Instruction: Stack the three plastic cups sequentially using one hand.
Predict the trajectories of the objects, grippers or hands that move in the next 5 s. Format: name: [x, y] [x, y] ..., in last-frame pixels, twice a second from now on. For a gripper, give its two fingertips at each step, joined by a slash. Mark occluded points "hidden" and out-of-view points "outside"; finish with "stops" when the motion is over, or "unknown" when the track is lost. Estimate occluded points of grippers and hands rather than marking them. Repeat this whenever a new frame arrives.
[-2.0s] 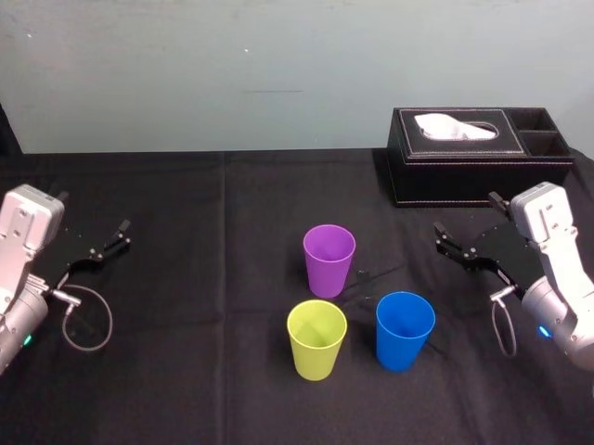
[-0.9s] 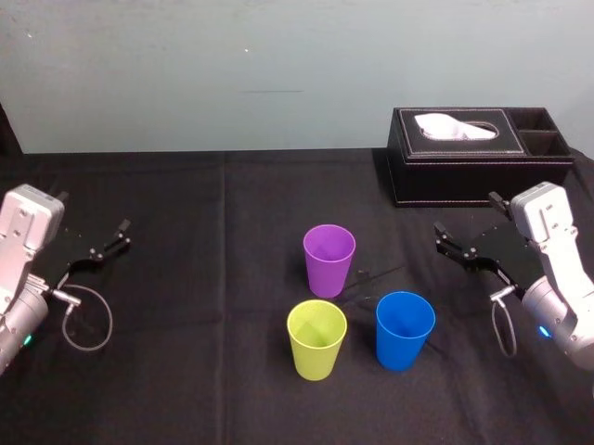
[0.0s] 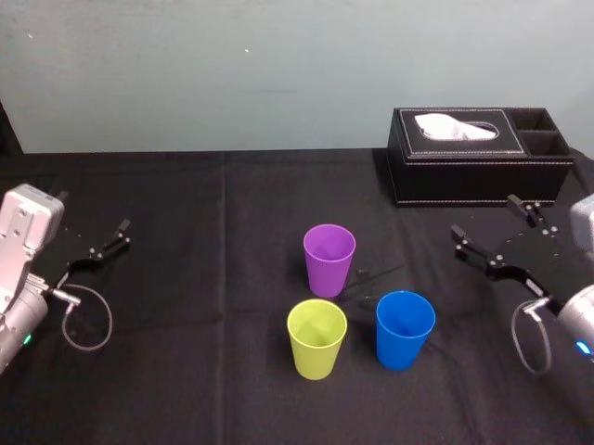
robot's right gripper: [453, 224]/[504, 197] [466, 277]/[516, 240] [450, 341]/[495, 295] [427, 368]/[469, 321] [414, 368]/[453, 326] [410, 360]/[448, 321] [396, 356]/[434, 317] [383, 346]/[421, 308] [370, 334]/[408, 297] [374, 330]/[404, 302] [375, 329]/[404, 302]

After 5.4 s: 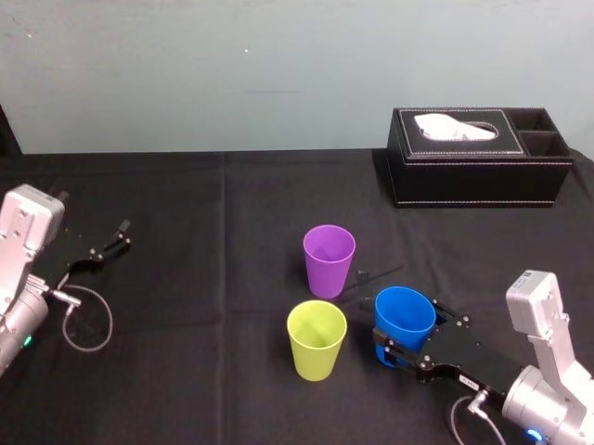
blue plastic cup: [404, 324] [395, 289] [386, 253] [369, 235] [351, 221] [336, 221] [330, 220] [330, 220] [330, 220] [329, 244] [329, 250]
robot's right gripper: [372, 326]/[401, 299] [371, 300]/[401, 273] [356, 254]/[389, 226] [334, 229]/[367, 202] [319, 222]/[351, 196] [307, 223]/[339, 197] [302, 221]/[334, 196] [302, 218]/[334, 195] [302, 220]/[333, 198] [299, 223]/[337, 195] [298, 225]/[340, 194]

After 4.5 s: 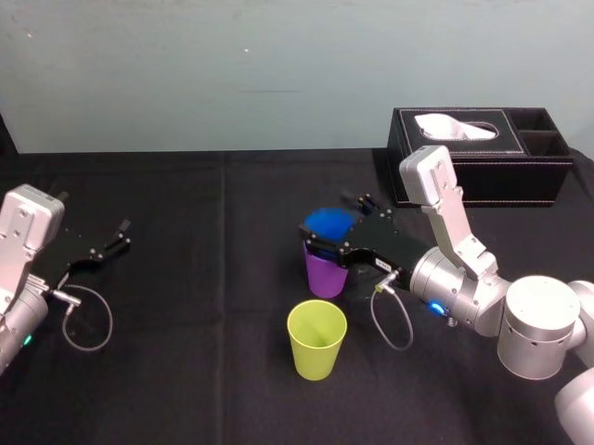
robot's right gripper: [299, 223]/[337, 195] [298, 225]/[340, 194] [321, 232]/[364, 198] [354, 289]/[394, 249] [350, 348]/[386, 304] [333, 365]/[368, 318] [318, 365]/[352, 318] [304, 360]/[337, 313] [290, 351]/[323, 305] [294, 346]/[319, 310] [295, 344]/[319, 310]

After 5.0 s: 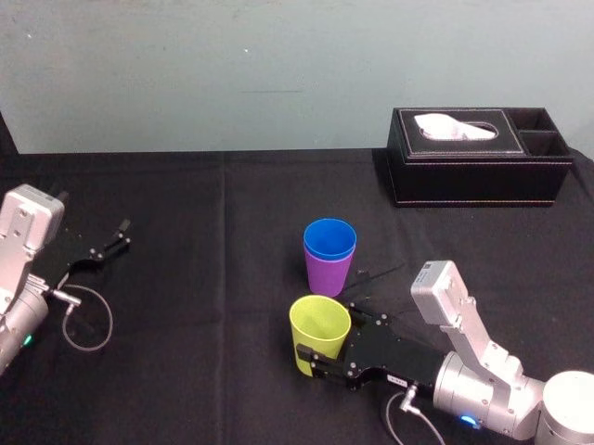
lime green plastic cup: [319, 334] [319, 334] [320, 315] [324, 281] [328, 241] [327, 218] [324, 210] [326, 206] [329, 206] [329, 211] [328, 213]
robot's right gripper: [295, 344]/[319, 310] [295, 344]/[319, 310] [294, 335]/[319, 302] [299, 290]/[327, 257] [304, 243]/[334, 211] [300, 224]/[331, 194] [298, 214]/[328, 186] [299, 212]/[329, 186] [306, 210]/[336, 183] [304, 217]/[334, 191] [303, 219]/[334, 192]

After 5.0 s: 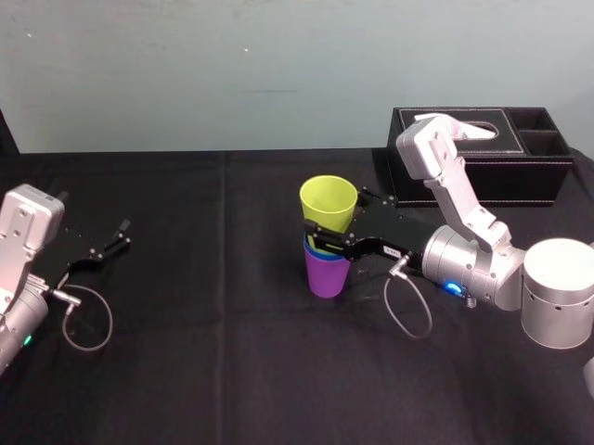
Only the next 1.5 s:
lime green plastic cup: [328, 213] [329, 247] stops
robot's right gripper: [303, 219]/[334, 192] [299, 223]/[339, 188] [311, 221]/[351, 187] [391, 229]/[433, 198]

